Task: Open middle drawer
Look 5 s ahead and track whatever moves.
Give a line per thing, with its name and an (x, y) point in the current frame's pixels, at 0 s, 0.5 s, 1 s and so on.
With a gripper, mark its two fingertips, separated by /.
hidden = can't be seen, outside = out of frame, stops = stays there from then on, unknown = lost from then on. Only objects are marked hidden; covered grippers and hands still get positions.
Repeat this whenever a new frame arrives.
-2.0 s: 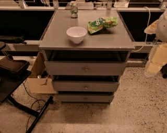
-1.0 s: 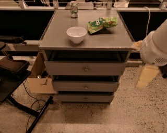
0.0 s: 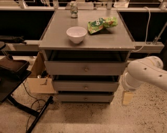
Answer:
gray drawer with round knob: (86, 83) (86, 83) (86, 83) (86, 83) (86, 83) (86, 83) (86, 83) (86, 84) (86, 86) (86, 89) (86, 90)
robot gripper: (125, 105)/(123, 76) (124, 107)/(122, 79) (121, 107)/(118, 81) (117, 106)/(114, 82) (113, 103)/(111, 81) (109, 101)/(108, 80) (105, 99)/(104, 79) (103, 96)/(103, 82) (104, 95)/(104, 87) (106, 97)/(105, 90) (106, 98)/(106, 91)

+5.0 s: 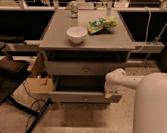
gray drawer with round knob: (86, 90) (86, 90) (86, 90) (86, 90) (86, 90) (86, 90) (86, 90) (86, 91) (86, 92) (86, 94) (86, 95)
robot gripper: (106, 98)/(106, 91) (107, 98)/(107, 92) (108, 98)/(107, 92) (108, 99)/(107, 91) (109, 103)/(107, 89) (110, 107)/(107, 86) (111, 110)/(108, 87) (112, 113)/(110, 93) (111, 109)/(110, 98) (111, 109)/(110, 102) (111, 108)/(110, 103)

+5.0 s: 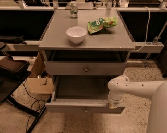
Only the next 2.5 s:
robot gripper: (111, 108)/(110, 103) (111, 108)/(111, 103) (111, 108)/(111, 103) (112, 109)/(111, 103) (112, 110)/(111, 101) (112, 112)/(111, 99)

